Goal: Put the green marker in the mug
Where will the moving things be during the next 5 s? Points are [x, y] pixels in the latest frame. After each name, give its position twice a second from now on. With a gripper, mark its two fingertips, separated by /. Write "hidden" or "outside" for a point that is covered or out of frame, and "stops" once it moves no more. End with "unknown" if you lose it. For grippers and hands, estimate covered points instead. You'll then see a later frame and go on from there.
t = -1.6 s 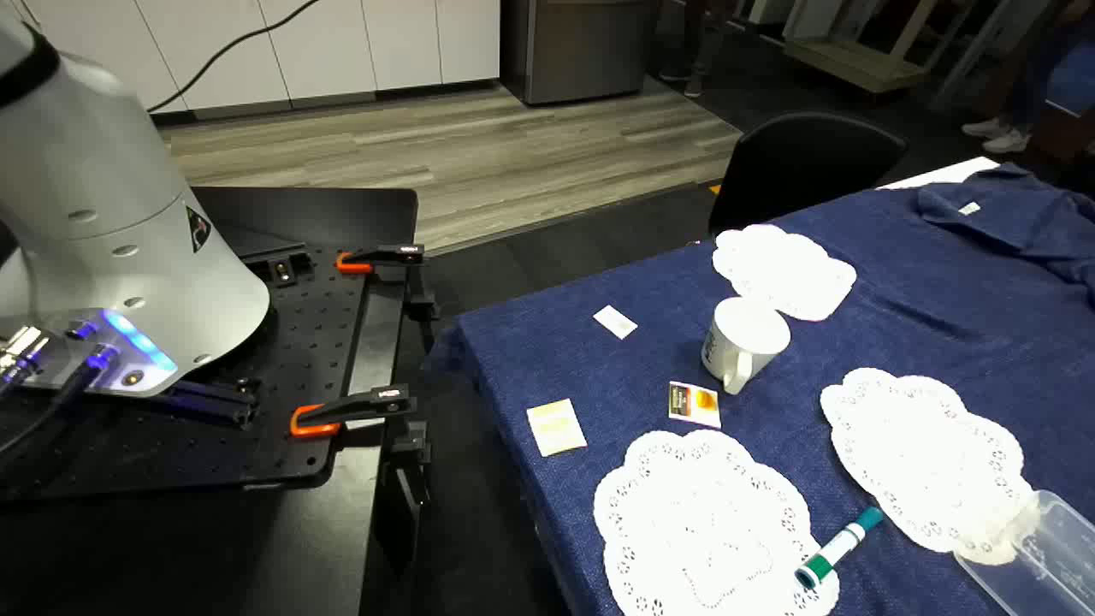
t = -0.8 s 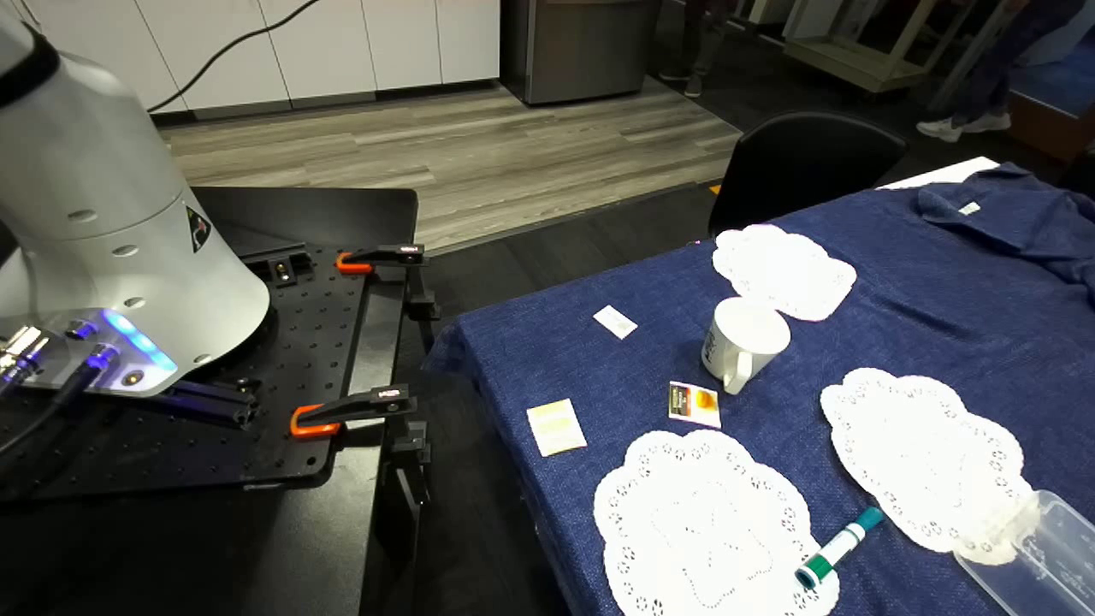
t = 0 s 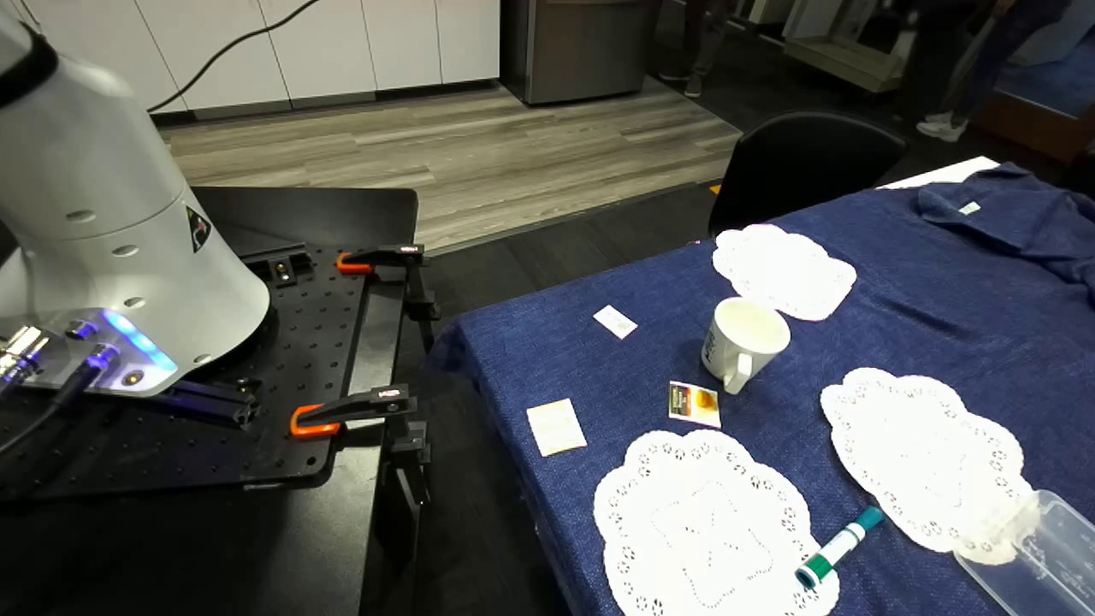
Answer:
gripper: outside/[929, 114] [1069, 364]/[899, 277] [1010, 503]/[866, 387] [1001, 501]/[862, 388] [940, 509]/[827, 412] [909, 559]/[807, 466] [874, 598]/[787, 508] [870, 598]/[785, 508] [869, 590]/[788, 508] [880, 576]/[812, 511] [869, 560]/[821, 515]

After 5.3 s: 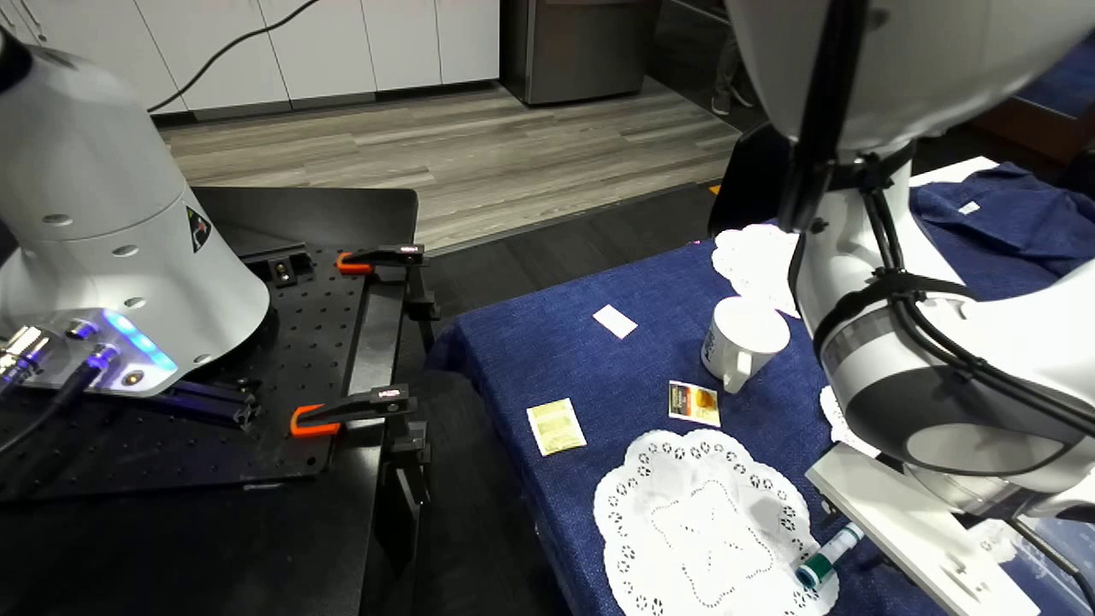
green marker: [840, 546] [849, 552] [845, 537] [828, 491] [822, 432] [815, 374] [802, 353] [800, 325] [800, 294] [797, 261] [783, 234]
gripper: [866, 562]/[827, 524] [858, 556]/[842, 541] [855, 542]/[839, 528] [836, 498]/[820, 484] [835, 442]/[818, 429] [827, 384]/[809, 372] [812, 363]/[794, 352] [812, 346]/[794, 336] [811, 298]/[793, 292] [807, 262]/[790, 260] [788, 236]/[772, 237]

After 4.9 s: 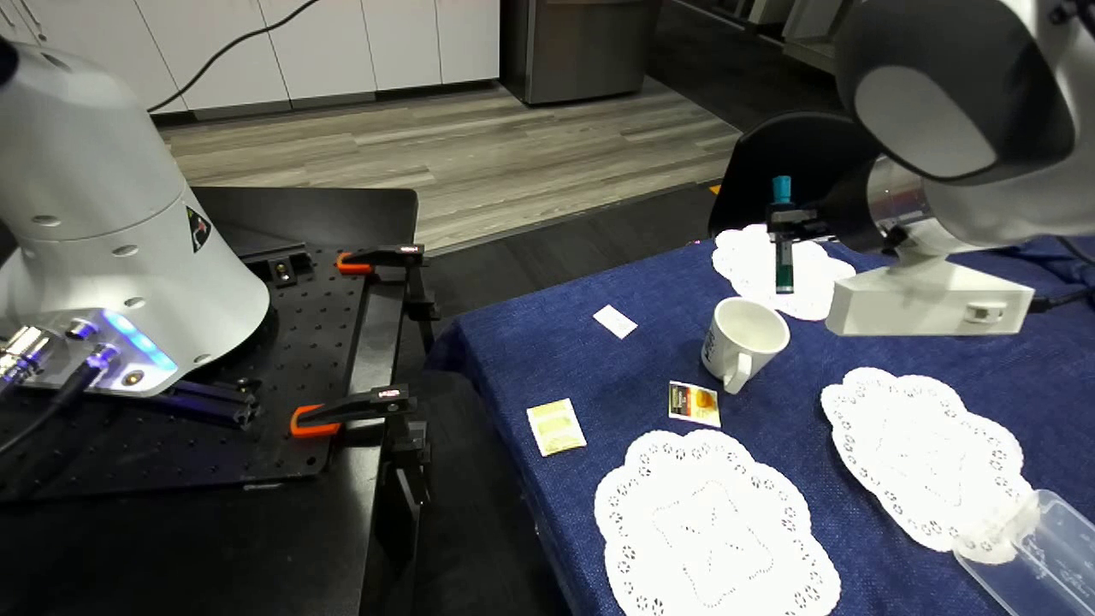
green marker: [784, 234] [778, 234] [773, 233] [771, 240] [768, 247] [759, 266] [748, 293] [736, 320] stops
gripper: [790, 238]/[774, 238] [777, 228]/[763, 230] [779, 235]/[764, 236] [782, 245]/[768, 247] [784, 241]/[769, 243] [766, 263]/[751, 264] [765, 277]/[751, 278] [764, 295]/[741, 297] [786, 299]/[727, 303] [795, 250]/[729, 257] [785, 200]/[714, 207]

